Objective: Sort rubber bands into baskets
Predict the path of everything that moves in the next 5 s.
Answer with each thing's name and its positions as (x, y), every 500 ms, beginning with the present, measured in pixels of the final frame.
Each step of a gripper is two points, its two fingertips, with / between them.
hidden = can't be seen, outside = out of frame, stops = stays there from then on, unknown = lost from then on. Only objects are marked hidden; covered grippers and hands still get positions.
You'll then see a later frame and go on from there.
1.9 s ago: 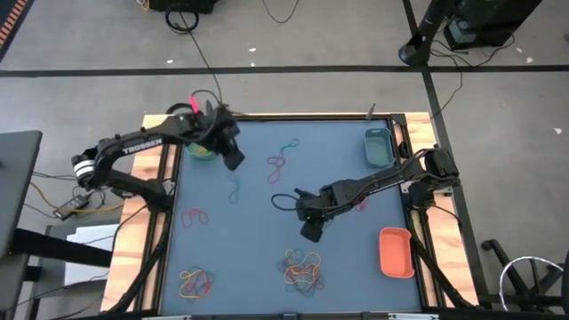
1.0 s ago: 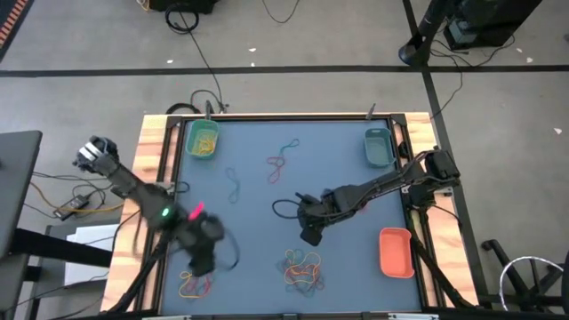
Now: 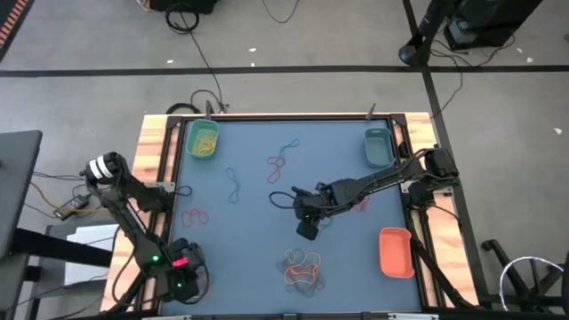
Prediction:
robot's left gripper: (196, 269)/(198, 277) (189, 277)/(189, 277) (200, 262)/(200, 262) (206, 204)/(207, 204) (197, 162)/(197, 162) (201, 133)/(201, 133) (196, 131)/(196, 131) (199, 129)/(204, 131) (220, 142)/(225, 146) (238, 158)/(242, 164) (242, 167)/(246, 173)
robot's right gripper: (304, 218)/(307, 211) (304, 218)/(307, 211) (301, 214)/(304, 207) (301, 216)/(304, 209) (300, 215)/(304, 208) (301, 220)/(304, 214) (303, 224)/(306, 218) (303, 228)/(307, 222) (309, 248)/(312, 240) (315, 257)/(314, 250) (308, 256)/(306, 249)

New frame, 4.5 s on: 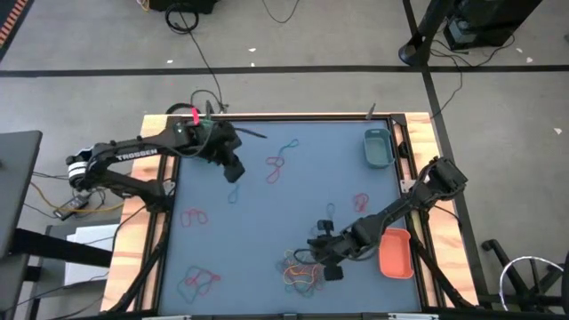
yellow rubber band: (302, 269) (302, 269) (301, 269) (300, 264) (299, 236) (300, 211) (302, 208) (296, 203) (267, 168) (218, 141) (205, 142)
robot's left gripper: (238, 158)/(242, 164) (242, 167)/(246, 173) (243, 165)/(247, 171) (246, 168)/(249, 174) (271, 167)/(273, 174) (291, 181)/(291, 191) (301, 188)/(300, 202) (298, 193)/(298, 194) (261, 153)/(261, 153) (229, 122)/(229, 122) (205, 128)/(205, 128)
robot's right gripper: (315, 257)/(314, 250) (308, 256)/(306, 249) (308, 262)/(305, 257) (306, 254)/(306, 254) (299, 220)/(299, 220) (300, 196)/(300, 196) (301, 196)/(301, 196) (301, 194)/(301, 193) (294, 198)/(298, 191) (287, 213)/(290, 206) (294, 213)/(297, 208)

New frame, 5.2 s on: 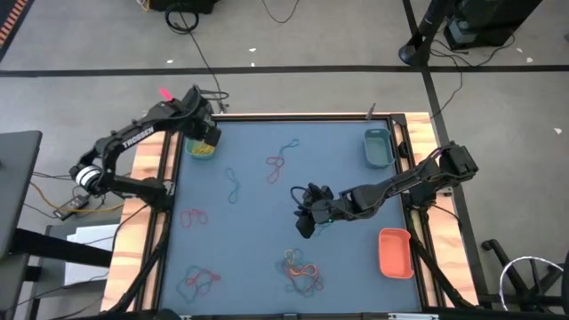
yellow rubber band: (300, 264) (300, 264) (300, 264) (300, 264) (300, 264) (300, 264) (298, 261) (282, 218) (290, 203) (277, 196) (258, 169)
green rubber band: (289, 262) (289, 262) (289, 262) (289, 262) (289, 262) (289, 262) (288, 260) (277, 237) (266, 238) stops
robot's left gripper: (203, 135)/(204, 136) (199, 139)/(204, 140) (224, 134)/(228, 137) (238, 154)/(240, 159) (248, 180)/(250, 186) (246, 191)/(247, 198) (246, 192)/(247, 198) (268, 187)/(268, 194) (287, 187)/(286, 195) (289, 191)/(289, 192) (261, 152)/(261, 152)
robot's right gripper: (295, 213)/(299, 208) (295, 212)/(299, 208) (293, 217)/(297, 212) (293, 218)/(298, 214) (292, 244)/(293, 239) (287, 254)/(287, 249) (292, 248)/(292, 248) (284, 208)/(284, 208) (286, 187)/(286, 187) (286, 186)/(286, 185) (286, 192)/(289, 185)

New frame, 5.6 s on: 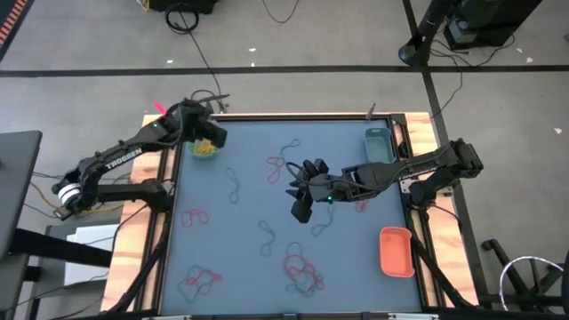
green rubber band: (324, 220) (324, 220) (324, 220) (324, 220) (324, 220) (323, 221) (323, 221) hidden hidden (377, 156) (377, 156)
robot's left gripper: (215, 126)/(216, 126) (197, 127)/(201, 128) (207, 138)/(216, 141) (239, 147)/(246, 153) (255, 158)/(259, 165) (256, 163)/(260, 170) (261, 165)/(264, 172) (263, 165)/(268, 171) (265, 172)/(270, 177) (269, 169)/(274, 173) (273, 160)/(279, 163)
robot's right gripper: (287, 192)/(290, 185) (288, 196)/(291, 189) (303, 198)/(307, 192) (326, 211)/(330, 205) (333, 209)/(337, 204) (333, 206)/(334, 205) (320, 197)/(320, 197) (354, 154)/(354, 154) (378, 129)/(378, 129) (391, 130)/(391, 130) (384, 132)/(384, 132)

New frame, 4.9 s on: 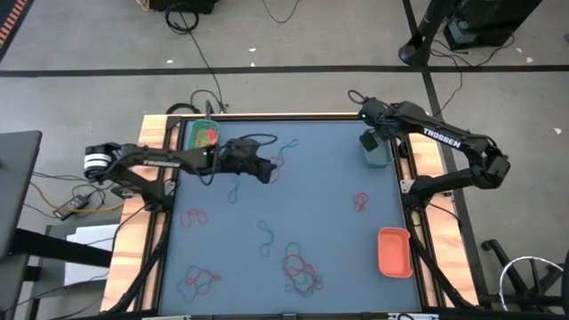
robot's left gripper: (272, 162)/(277, 165) (281, 150)/(287, 153) (284, 139)/(289, 145) (278, 143)/(283, 148) (279, 145)/(283, 150) (277, 147)/(277, 148) (280, 139)/(280, 140) (299, 137)/(299, 137) (303, 150)/(303, 150) (308, 160)/(308, 160) (308, 161)/(309, 162)
robot's right gripper: (384, 132)/(384, 132) (377, 141)/(381, 137) (365, 142)/(376, 137) (358, 143)/(368, 138) (360, 145)/(371, 140) (359, 147)/(369, 142) (351, 151)/(362, 145) (337, 158)/(346, 150) (315, 162)/(321, 151) (311, 165)/(315, 157) (315, 163)/(315, 163)

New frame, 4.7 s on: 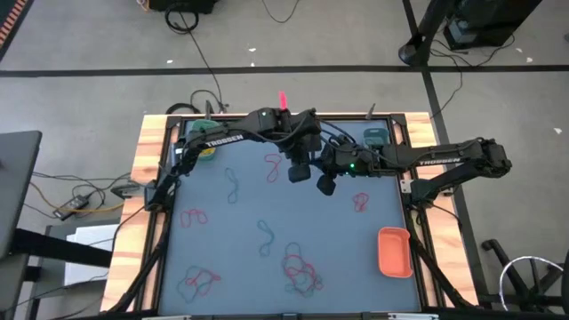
green rubber band: (233, 186) (233, 186) (233, 186) (233, 186) (233, 186) (233, 186) (233, 186) (233, 186) (233, 186) (255, 185) (291, 187)
robot's left gripper: (308, 162)/(308, 162) (305, 157)/(305, 161) (301, 152)/(303, 160) (298, 152)/(301, 159) (283, 157)/(284, 165) (279, 168)/(280, 176) (266, 180)/(269, 187) (237, 180)/(243, 184) (234, 186)/(240, 188) (248, 186)/(248, 187) (295, 184)/(295, 184)
robot's right gripper: (312, 164)/(314, 161) (325, 156)/(325, 156) (371, 140)/(371, 140) (382, 150)/(384, 149) (366, 156)/(374, 151) (348, 163)/(355, 157) (345, 170)/(352, 163) (340, 169)/(346, 162) (340, 168)/(347, 162) (336, 169)/(343, 164) (313, 181)/(315, 174)

